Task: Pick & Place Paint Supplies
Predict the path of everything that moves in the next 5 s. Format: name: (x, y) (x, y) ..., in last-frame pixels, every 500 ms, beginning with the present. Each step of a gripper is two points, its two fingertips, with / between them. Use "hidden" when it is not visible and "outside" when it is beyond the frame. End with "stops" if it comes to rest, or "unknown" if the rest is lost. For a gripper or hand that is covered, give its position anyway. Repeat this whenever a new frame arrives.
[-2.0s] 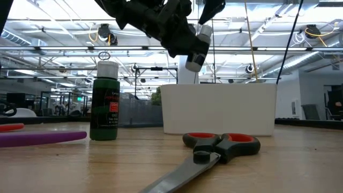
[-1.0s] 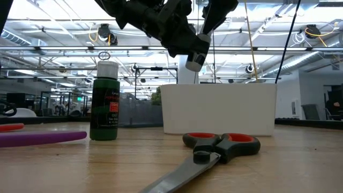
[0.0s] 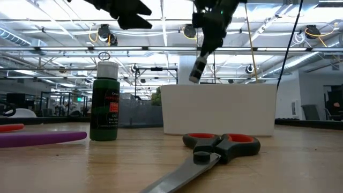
robot's left gripper: (152, 26)/(151, 13) (150, 31)/(150, 20) (149, 33)/(150, 21) (149, 33)/(150, 22) (151, 30)/(149, 18) (115, 29)/(115, 17) (114, 34)/(114, 21) stops
robot's right gripper: (202, 54)/(203, 56) (205, 87)/(206, 87) (205, 101)/(205, 101) (202, 98)/(203, 98) (213, 57)/(212, 59) outside outside outside outside outside outside/(322, 4)

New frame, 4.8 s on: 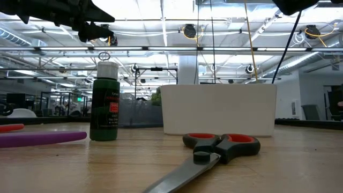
dark blue paint bottle: hidden hidden (200, 41) (196, 72) (192, 92) hidden hidden hidden hidden hidden hidden
robot's left gripper: (114, 33)/(115, 20) (114, 33)/(115, 20) (114, 33)/(115, 20) (114, 33)/(115, 20) (114, 33)/(115, 20) (114, 33)/(115, 20) (114, 33)/(115, 20) (114, 33)/(115, 20) (114, 33)/(115, 20) (114, 31)/(115, 18) (120, 47)/(121, 27)
robot's right gripper: outside outside (204, 12)/(204, 17) (195, 58)/(197, 60) (189, 87)/(191, 88) (185, 97)/(187, 98) (183, 86)/(185, 87) (192, 34)/(193, 38) (230, 14)/(228, 19) (255, 16)/(251, 20) (257, 24)/(254, 28)

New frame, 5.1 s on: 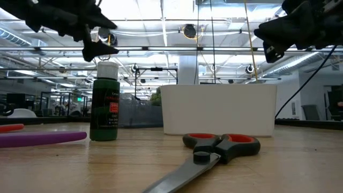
green paint bottle: (105, 102) (105, 102) (105, 102) (105, 102) (105, 102) (110, 87) (117, 63) (140, 40) (167, 18) (172, 13) (167, 16)
robot's left gripper: (119, 51)/(118, 28) (85, 78)/(70, 46) (64, 118)/(49, 94) (81, 122)/(60, 112) (111, 125)/(91, 123) (124, 132)/(112, 136) (129, 99)/(126, 94) (169, 1)/outside (190, 12)/(189, 2) (184, 35)/(185, 28) (178, 37)/(179, 30)
robot's right gripper: (257, 24)/(254, 28) (257, 28)/(254, 31) (257, 23)/(254, 27) (256, 21)/(253, 25) (256, 22)/(253, 25) (256, 23)/(253, 26) (256, 22)/(253, 26) (256, 21)/(253, 25) (248, 8)/(243, 16) (205, 0)/(200, 18) (186, 7)/(185, 24)

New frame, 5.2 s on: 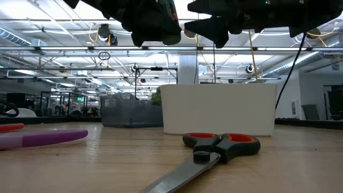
green paint bottle: (167, 15) (179, 19) (187, 20) (188, 18) (186, 20) (177, 31) (174, 39) (173, 43) (181, 44) (202, 53) (222, 76)
robot's left gripper: (178, 37)/(179, 30) (189, 48)/(192, 42) (198, 33)/(201, 26) (198, 35)/(200, 28) (196, 38)/(198, 32) (183, 57)/(184, 51) (179, 63)/(180, 58) (179, 64)/(180, 59) (178, 63)/(182, 53) (168, 24)/(169, 1) (135, 33)/(138, 15)
robot's right gripper: (186, 8)/(184, 25) (181, 13)/(181, 29) (182, 15)/(180, 29) (182, 20)/(181, 25) (186, 12)/(185, 21) outside (177, 9)/(176, 23) (170, 20)/(171, 32) (176, 25)/(175, 31) (198, 24)/(199, 27) (220, 56)/(223, 58)

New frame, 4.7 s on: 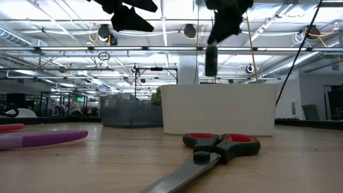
green paint bottle: (212, 58) (228, 88) hidden hidden hidden hidden hidden hidden hidden hidden hidden
purple pen: (41, 139) (41, 139) (41, 139) (41, 139) (41, 139) (41, 139) (41, 139) (41, 139) (41, 139) (43, 140) (54, 143)
robot's left gripper: (155, 29)/(158, 9) (126, 41)/(130, 25) (125, 44)/(130, 28) (125, 44)/(130, 28) (126, 43)/(129, 26) (119, 14)/outside (67, 31)/outside outside outside outside outside
robot's right gripper: (208, 41)/(210, 43) (224, 72)/(226, 73) (229, 89)/(232, 90) (230, 95)/(233, 97) (226, 83)/(232, 86) (225, 3)/(222, 17) outside outside stops

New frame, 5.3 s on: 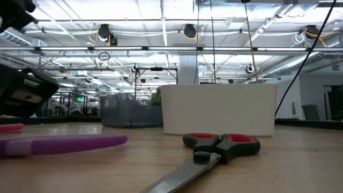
brown paint bottle: hidden (88, 38) (141, 43) (163, 54) (164, 60) (162, 57) (174, 43) (199, 42) (216, 57) (221, 86) hidden
robot's left gripper: outside (88, 83)/(73, 80) (167, 54)/(168, 50) (169, 81)/(170, 78) (169, 84)/(170, 81) (170, 83)/(171, 80) (162, 53)/(161, 41) (130, 36)/(128, 26) (99, 32)/(93, 18) (97, 29)/(92, 14) (97, 29)/(92, 14)
robot's right gripper: outside outside outside/(189, 12) (167, 14)/(167, 28) (162, 38)/(164, 48) (163, 42)/(163, 46) (170, 23)/(170, 28) (201, 14)/(202, 18) (215, 38)/(216, 40) (218, 67)/(220, 69) (222, 80)/(224, 81)

